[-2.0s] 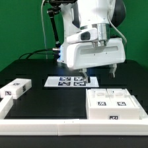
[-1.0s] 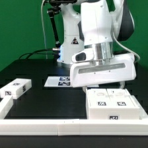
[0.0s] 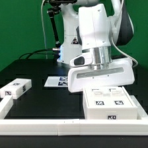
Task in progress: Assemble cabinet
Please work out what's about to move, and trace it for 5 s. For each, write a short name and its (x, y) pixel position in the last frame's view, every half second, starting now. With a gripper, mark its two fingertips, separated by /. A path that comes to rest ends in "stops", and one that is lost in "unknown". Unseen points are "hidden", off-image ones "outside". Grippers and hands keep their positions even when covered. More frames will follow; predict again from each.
white two-door cabinet body: (109, 105) (107, 103) (107, 98) (107, 94) (109, 94) (110, 95) (111, 98) stops
gripper: (99, 104)/(107, 102) (100, 102)/(100, 102) (102, 82)/(102, 82) (104, 71)/(104, 71) (106, 69)/(106, 69) (110, 60)/(110, 60) (108, 65)/(108, 65) (98, 72)/(106, 71) (50, 76)/(74, 74) (31, 77)/(56, 75) (16, 77)/(40, 77)

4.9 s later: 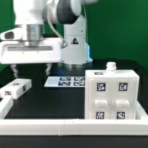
white rectangular cabinet top: (16, 88) (16, 88) (16, 88) (16, 88) (17, 88) (21, 88) (32, 82) (50, 68) (67, 55) (88, 52) (93, 52)
gripper: (23, 77)/(47, 76) (11, 77)/(33, 78) (5, 80)/(27, 81) (1, 83)/(24, 84) (5, 88)/(27, 89) (11, 88)/(27, 89) (34, 80)/(51, 81) (60, 59)/(78, 58) (62, 54)/(81, 53) (77, 52)/(98, 52) (80, 54)/(100, 53)

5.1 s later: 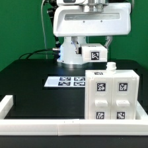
white two-door cabinet body: (111, 98) (111, 98) (111, 98) (112, 98) (113, 98) (114, 98) (114, 98) (113, 98) (113, 98) (116, 97) (115, 97)
white rectangular cabinet top: (94, 52) (108, 52) (113, 56) (115, 59) (115, 64) (116, 65) (115, 65) (115, 65) (114, 65) (113, 64) (113, 64)
gripper: (81, 54)/(102, 53) (95, 54)/(116, 53) (97, 60)/(118, 58) (99, 61)/(122, 59) (100, 67)/(122, 65) (99, 68)/(125, 65) (97, 65)/(128, 62) (97, 66)/(124, 64) (99, 66)/(122, 64) (104, 66)/(127, 63) (105, 67)/(126, 64)

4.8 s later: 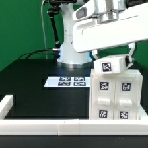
white two-door cabinet body: (115, 97) (114, 97) (113, 97) stops
gripper: (105, 67)/(127, 64) (109, 67)/(127, 64) (110, 67)/(121, 65) (110, 67)/(121, 66) (105, 57)/(122, 52) (105, 54)/(123, 48) (100, 54)/(131, 46) (99, 54)/(132, 48) (105, 55)/(127, 51) (107, 55)/(121, 52) (118, 59)/(115, 57)

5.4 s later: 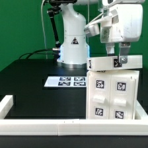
white two-door cabinet body: (112, 97) (112, 97) (112, 96) (112, 95) (112, 95) (113, 94) (113, 94) (117, 94) (122, 94) (124, 94) (125, 94)
white rectangular cabinet top: (115, 63) (115, 63) (115, 63) (115, 63) (115, 63) (115, 63) (113, 63) (116, 63) (122, 62) (125, 62) (126, 62)
gripper: (121, 63)/(111, 61) (118, 64)/(112, 62) (115, 64)/(117, 62) (108, 64)/(121, 62) (106, 64)/(124, 62) (103, 64)/(126, 62) (102, 64)/(124, 63) (106, 63)/(124, 63) (113, 63)/(125, 63) (119, 62)/(125, 64) (118, 56)/(131, 57)

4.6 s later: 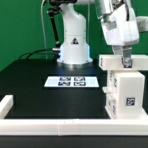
gripper: (120, 62)/(126, 64) (119, 55)/(132, 55) (120, 53)/(133, 52) (116, 51)/(144, 48) (113, 53)/(145, 48) (117, 53)/(143, 49) (123, 55)/(135, 51) (128, 57)/(128, 53) (129, 63)/(123, 58) (127, 63)/(124, 59) (121, 63)/(129, 59)

